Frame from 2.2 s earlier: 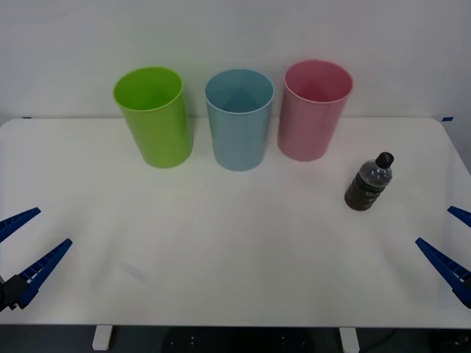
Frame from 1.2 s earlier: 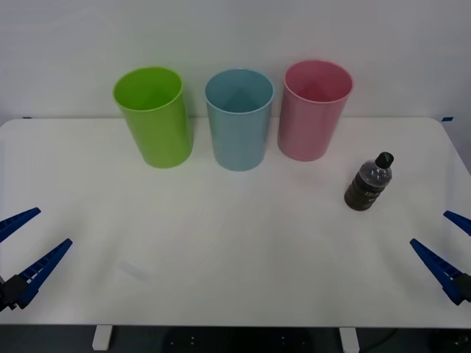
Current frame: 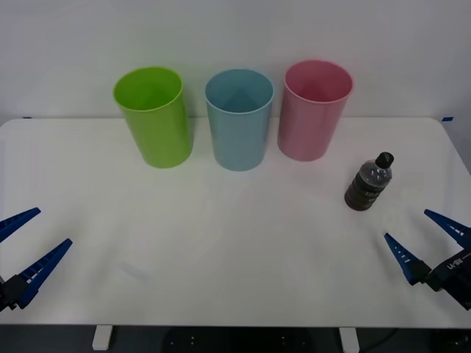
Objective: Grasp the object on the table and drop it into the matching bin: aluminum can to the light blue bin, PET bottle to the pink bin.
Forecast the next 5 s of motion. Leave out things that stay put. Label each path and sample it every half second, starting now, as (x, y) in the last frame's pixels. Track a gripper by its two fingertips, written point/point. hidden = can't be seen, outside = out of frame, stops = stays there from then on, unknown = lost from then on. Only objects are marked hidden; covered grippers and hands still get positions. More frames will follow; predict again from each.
PET bottle with black cap: (369, 184) (369, 184) (369, 184) (369, 184) (369, 184) (369, 184) (366, 184) (364, 183) (367, 177) (374, 165) (384, 144)
robot's right gripper: (389, 234)/(426, 213) (378, 225)/(416, 207) (362, 213)/(400, 197) (352, 204)/(388, 189) (344, 199)/(380, 183) (338, 189)/(373, 175) (341, 186)/(369, 175) (350, 182)/(358, 179) (353, 176)/(362, 173) (357, 163)/(365, 160) (360, 142)/(367, 139)

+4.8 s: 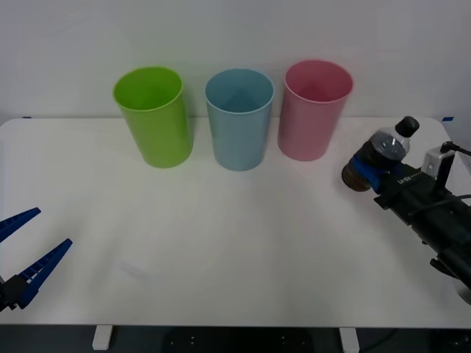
PET bottle with black cap: (378, 156) (391, 126) (402, 89) (406, 58) (388, 33) (362, 19) (339, 20) (329, 29) (305, 104) (303, 114) (303, 114)
robot's right gripper: (359, 153)/(367, 150) (366, 124)/(373, 122) (374, 88)/(381, 86) (378, 59)/(385, 56) (364, 37)/(371, 34) (341, 25)/(349, 23) (321, 26)/(329, 24) (310, 29)/(330, 24) (301, 32)/(338, 21) (306, 31)/(341, 21) (319, 49)/(355, 37)

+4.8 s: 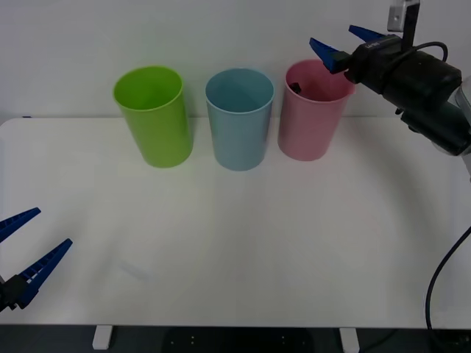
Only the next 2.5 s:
robot's right gripper: (313, 39)/(349, 28) (330, 70)/(365, 56) (358, 113)/(391, 95) (381, 161)/(414, 134) (398, 207)/(430, 175) (394, 228)/(424, 196)

